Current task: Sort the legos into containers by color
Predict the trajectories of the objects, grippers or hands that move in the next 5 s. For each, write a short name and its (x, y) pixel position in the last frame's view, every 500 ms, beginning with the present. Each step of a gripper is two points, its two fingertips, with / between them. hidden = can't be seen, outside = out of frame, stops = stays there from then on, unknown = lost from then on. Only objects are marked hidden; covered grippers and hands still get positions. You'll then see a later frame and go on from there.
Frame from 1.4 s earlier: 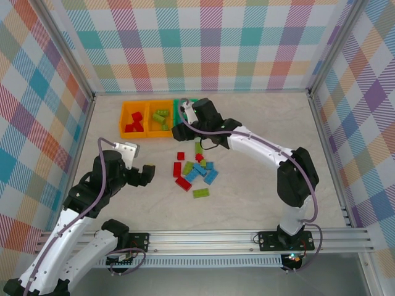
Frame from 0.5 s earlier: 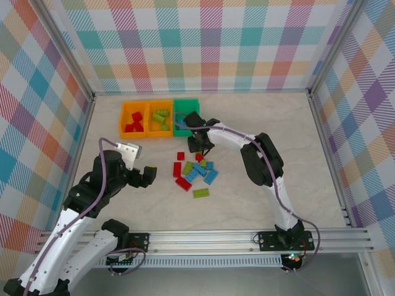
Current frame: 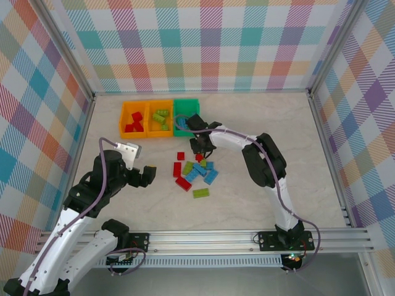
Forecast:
small square red lego brick: (181, 156) (181, 156) (181, 156) (181, 156) (181, 156) (181, 156) (181, 156) hidden hidden hidden (139, 115)
robot's left gripper: (129, 159)/(152, 167) (128, 158)/(152, 166) (126, 158)/(150, 166) (121, 158)/(146, 163) (135, 161)/(158, 157) (163, 158)/(181, 153) (177, 155)/(187, 153) (172, 145)/(178, 144) (131, 118)/(137, 116) (130, 122)/(141, 115) (164, 142)/(180, 145)
robot's right gripper: (198, 149)/(203, 148) (175, 124)/(181, 122) (153, 118)/(162, 113) (164, 134)/(176, 126) (183, 161)/(196, 149) (188, 175)/(203, 166) (190, 176)/(205, 167) (193, 172)/(209, 162) (198, 170)/(214, 161) (203, 171)/(221, 163) (203, 173)/(222, 167)

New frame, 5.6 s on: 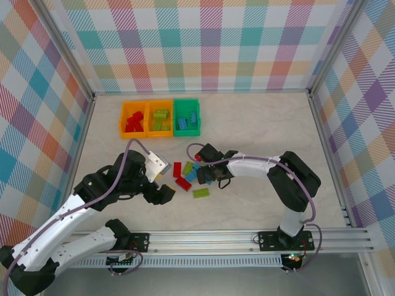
long blue lego brick: (211, 177) hidden hidden hidden hidden hidden hidden (193, 115) stops
long red lego brick: (177, 170) (177, 170) (177, 170) (177, 170) (177, 170) (177, 170) (177, 170) (177, 170) (168, 159) (146, 134) (137, 123)
robot's left gripper: (161, 176)/(174, 190) (162, 176)/(175, 191) (162, 175)/(177, 192) (158, 173)/(174, 190) (149, 163)/(172, 170) (147, 165)/(170, 164) (158, 166)/(179, 163) (172, 166)/(183, 165) (172, 162)/(178, 162) (136, 121)/(141, 118) (125, 120)/(133, 114)
robot's right gripper: (203, 178)/(222, 173) (217, 179)/(229, 177) (216, 175)/(225, 173) (212, 156)/(217, 155) (183, 116)/(188, 114) (185, 117)/(194, 115) (193, 141)/(207, 134) (201, 169)/(213, 162) (202, 170)/(214, 163) (202, 170)/(213, 163) (205, 170)/(218, 164)

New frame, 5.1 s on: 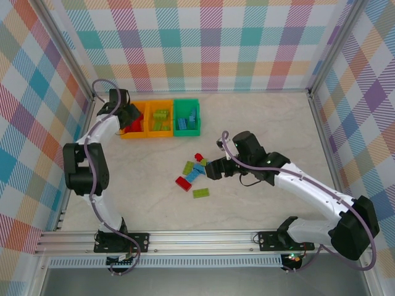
small green lego brick: (204, 162) (204, 162) hidden hidden hidden hidden hidden (155, 126) stops
robot's left gripper: (126, 120)/(135, 113) (159, 135)/(172, 134) (157, 170)/(171, 176) (148, 170)/(168, 180) (141, 169)/(163, 179) (138, 168)/(161, 177) (137, 168)/(160, 178) (138, 169)/(161, 178) (151, 169)/(173, 177) (150, 172)/(172, 178) (150, 172)/(172, 178)
robot's right gripper: (206, 170)/(219, 164) (206, 169)/(221, 165) (199, 161)/(210, 159) (199, 163)/(205, 161) (201, 155)/(204, 154) (169, 118)/(172, 116) (160, 120)/(165, 117) (174, 128)/(181, 124) (209, 158)/(224, 155) (210, 163)/(221, 162) (212, 152)/(218, 152)

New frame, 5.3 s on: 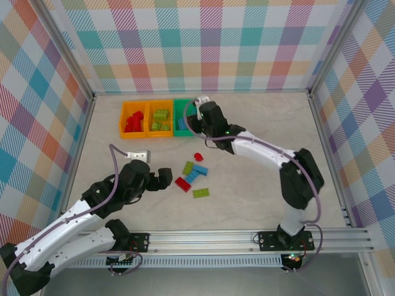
long red lego brick: (183, 184) (183, 184) (183, 184) (183, 184) hidden hidden hidden hidden hidden hidden (133, 122)
robot's left gripper: (145, 172)/(168, 171) (144, 176)/(166, 172) (148, 176)/(170, 172) (166, 184)/(186, 178) (175, 188)/(192, 182) (176, 188)/(185, 186) (169, 181)/(175, 179) (139, 141)/(144, 138) (135, 117)/(143, 113) (136, 123)/(147, 117) (163, 170)/(175, 171)
robot's right gripper: (191, 117)/(197, 115) (185, 107)/(190, 105) (185, 113)/(197, 108) (201, 161)/(217, 154) (204, 170)/(221, 164) (204, 169)/(221, 164) (202, 173)/(217, 168) (201, 171)/(215, 166) (204, 171)/(219, 164) (205, 168)/(220, 163) (201, 172)/(214, 167)

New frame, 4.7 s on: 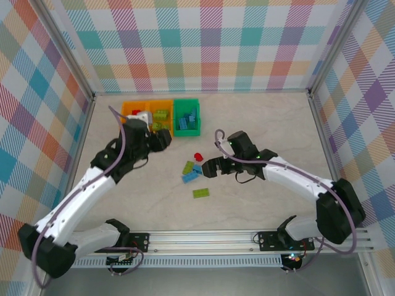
long blue lego brick: (200, 170) (200, 170) (199, 168) hidden hidden hidden hidden hidden (189, 113) stops
robot's left gripper: (155, 136)/(166, 133) (161, 184)/(177, 185) (159, 192)/(179, 192) (165, 186)/(182, 187) (151, 179)/(169, 175) (148, 180)/(167, 174) (162, 175)/(183, 173) (192, 155)/(206, 153) (197, 157)/(204, 156) (180, 141)/(185, 140) (134, 119)/(137, 116)
robot's right gripper: (203, 170)/(220, 165) (200, 173)/(209, 169) (203, 172)/(207, 171) (193, 140)/(197, 139) (185, 112)/(188, 111) (183, 119)/(195, 117) (205, 157)/(220, 151) (219, 169)/(236, 164) (221, 172)/(239, 167) stops

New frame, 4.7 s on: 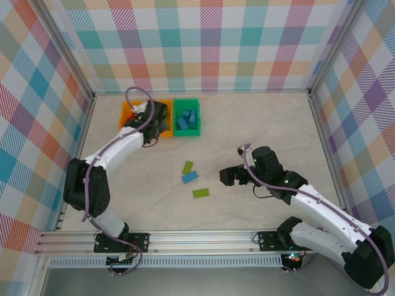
long green lego brick: (201, 193) hidden hidden hidden hidden hidden hidden hidden hidden (163, 122) (163, 122)
robot's left gripper: (153, 128)/(157, 125) (131, 113)/(139, 106) (152, 123)/(163, 118) (154, 164)/(168, 164) (137, 188)/(158, 189) (132, 193)/(151, 197) (123, 186)/(144, 186) (125, 188)/(149, 187) (127, 188)/(150, 187) (142, 183)/(165, 185) (168, 170)/(188, 171)
robot's right gripper: (220, 173)/(238, 167) (221, 173)/(238, 168) (215, 183)/(233, 178) (193, 198)/(213, 190) (194, 194)/(206, 189) (190, 179)/(202, 174) (163, 132)/(174, 126) (154, 120)/(164, 113) (151, 120)/(166, 109) (168, 138)/(182, 122) (206, 159)/(225, 149)

